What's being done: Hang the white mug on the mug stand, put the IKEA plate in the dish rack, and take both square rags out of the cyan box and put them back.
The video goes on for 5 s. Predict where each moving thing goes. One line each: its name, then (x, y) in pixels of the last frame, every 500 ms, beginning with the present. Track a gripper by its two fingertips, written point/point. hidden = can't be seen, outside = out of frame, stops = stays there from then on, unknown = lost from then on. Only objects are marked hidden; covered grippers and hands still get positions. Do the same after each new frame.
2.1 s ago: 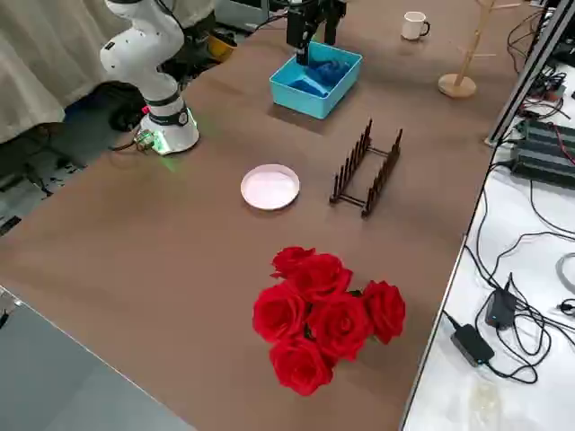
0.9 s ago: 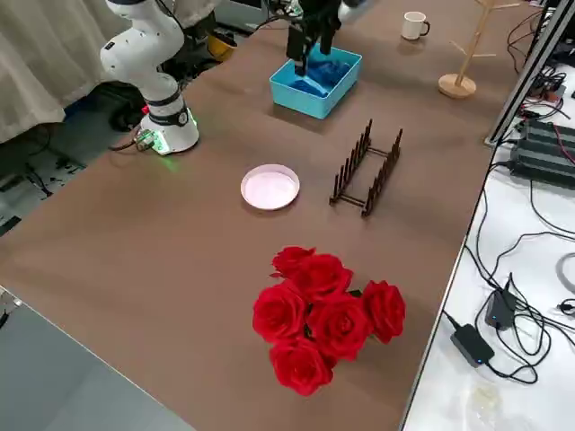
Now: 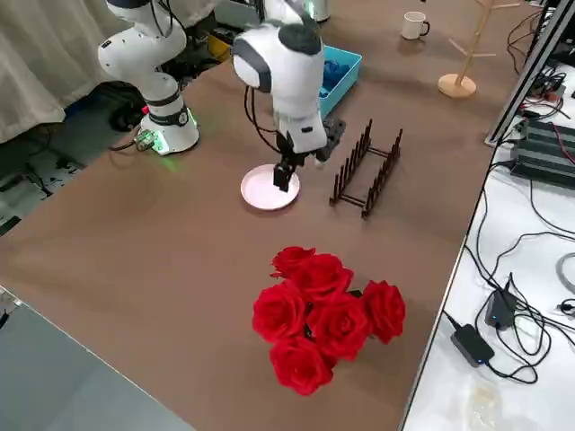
white mug: (415, 25) (419, 22) (423, 20) (427, 17) (449, 10) (464, 8) (468, 11) (471, 15) (471, 19) (477, 31) (482, 39)
pink plate: (270, 187) (270, 187) (270, 187) (270, 187) (268, 186) (267, 185) (267, 185) (267, 185) (268, 186) (278, 188) (287, 178)
robot's left gripper: outside (414, 12)/(420, 6) (415, 13)/(417, 11) (431, 4)/(432, 4) outside outside outside outside (471, 5)/(471, 5) (470, 8)/(470, 6) (474, 1)/outside
robot's right gripper: (285, 189)/(299, 165) (275, 216)/(286, 194) (273, 226)/(283, 205) (274, 227)/(283, 207) (273, 227)/(282, 206) (271, 217)/(280, 195) (269, 214)/(278, 192) (273, 215)/(280, 197) (276, 216)/(281, 202) (278, 210)/(279, 209) (280, 205)/(280, 204)

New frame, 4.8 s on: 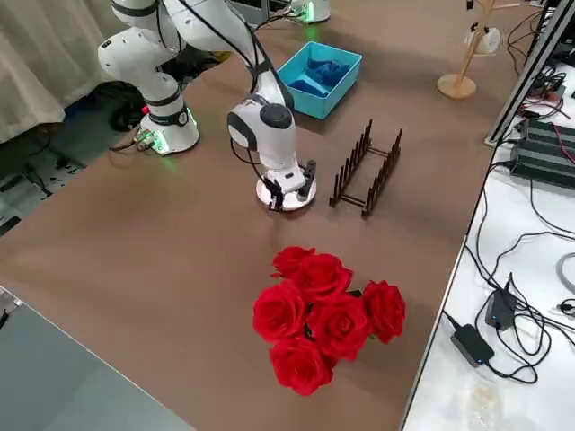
pink plate: (286, 189) (290, 163) (308, 155) (330, 152) (351, 148) (359, 154) (363, 162) (363, 166) (361, 170) (360, 173) (358, 176)
blue rag: (327, 73) (327, 73) (327, 73) (327, 73) (327, 73) (327, 72) (327, 72) (328, 69) (329, 66) (330, 63) (347, 34)
robot's left gripper: (472, 4)/(472, 2) outside outside outside outside (340, 26)/(358, 21) (320, 64)/(336, 59) (322, 79)/(337, 72) (325, 83)/(333, 78) (334, 77)/(335, 76) (346, 52)/(347, 52)
robot's right gripper: (279, 209)/(279, 209) (285, 187)/(286, 186) (305, 139)/(306, 138) (322, 123)/(323, 123) (344, 129)/(344, 129) (354, 143)/(354, 144) (356, 148)/(356, 148) (357, 146)/(357, 146) (352, 152)/(353, 152) (352, 156)/(352, 156) (349, 149)/(357, 159)

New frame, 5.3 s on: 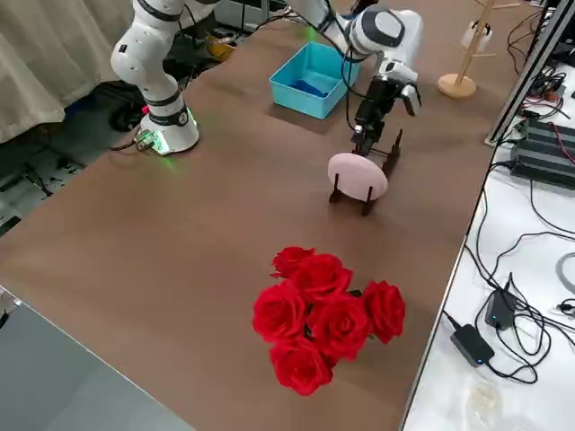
blue rag: (307, 89) (307, 89) (307, 89) (307, 89) (307, 89) (307, 89) (307, 89) (307, 89) (307, 90) (311, 81) (315, 71)
blue rag: (359, 13) (374, 20) (390, 28) (396, 26) (401, 20) (405, 15) (405, 23) (399, 34) (392, 45) (395, 35) (400, 21)
robot's left gripper: (365, 23)/(366, 22) (402, 5)/(403, 4) (394, 27)/(395, 26) (385, 42)/(386, 42) (392, 35)/(393, 34) (407, 16)/(408, 15) (409, 23)/(409, 23) (400, 41)/(401, 40) (391, 50)/(392, 49) (395, 40)/(396, 39) (401, 25)/(402, 24)
robot's right gripper: (356, 141)/(365, 152) (355, 113)/(370, 116) (332, 89)/(350, 75) (327, 69)/(342, 49) (336, 66)/(347, 45) (318, 66)/(330, 50) (303, 71)/(315, 57) (299, 84)/(311, 71) (302, 95)/(310, 87) (312, 86)/(312, 85) (321, 53)/(321, 53)

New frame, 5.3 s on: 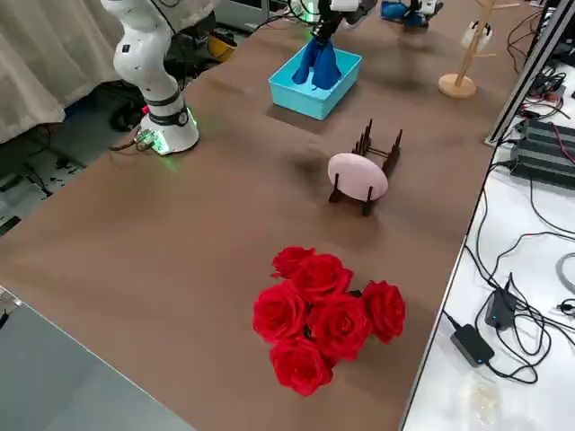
blue rag: (317, 65) (302, 111) (287, 157) (271, 203) (279, 193) (287, 183) (295, 173) (287, 185) (279, 196) (294, 148) (310, 101)
blue rag: (403, 13) (403, 9) (403, 5) (403, 1) (378, 16) (353, 30) (328, 45) (323, 61) (318, 77) stops
robot's left gripper: (405, 16)/(405, 15) (408, 10)/(409, 9) (405, 2)/(406, 1) outside (361, 6)/(362, 6) (330, 37)/(332, 36) (324, 46)/(325, 45) (325, 48)/(332, 46) (338, 43)/(345, 39) (389, 0)/outside outside
robot's right gripper: (320, 49)/(321, 49) (303, 97)/(304, 96) (290, 147)/(291, 146) (268, 187)/(268, 186) (265, 202)/(265, 201) (291, 178)/(291, 177) (304, 160)/(304, 159) (287, 184)/(288, 183) (277, 186)/(277, 184) (295, 130)/(296, 129) (317, 82)/(318, 81)

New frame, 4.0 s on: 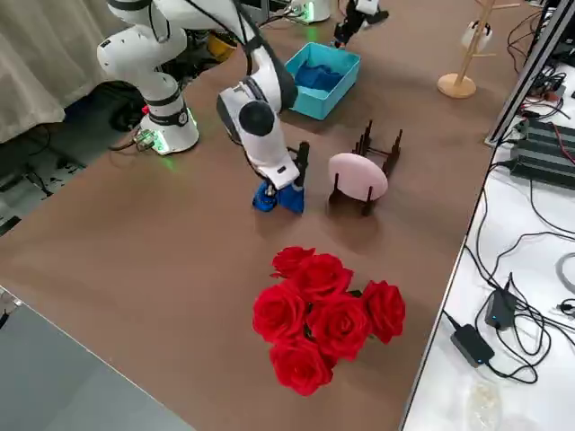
blue rag: (279, 196) (294, 148) (310, 101) (315, 80) (317, 67) (315, 66) (311, 73) (308, 79) stops
robot's left gripper: (338, 43)/(345, 39) (389, 0)/outside outside outside outside outside outside stops
robot's right gripper: (277, 186)/(277, 184) (295, 130)/(296, 129) (317, 82)/(318, 81) (325, 51)/(326, 51) (326, 39)/(327, 39) (310, 47)/(311, 47) (303, 60)/(303, 60) (300, 68)/(308, 62) (326, 70)/(348, 58) (337, 102)/(359, 87) (313, 122)/(335, 100)

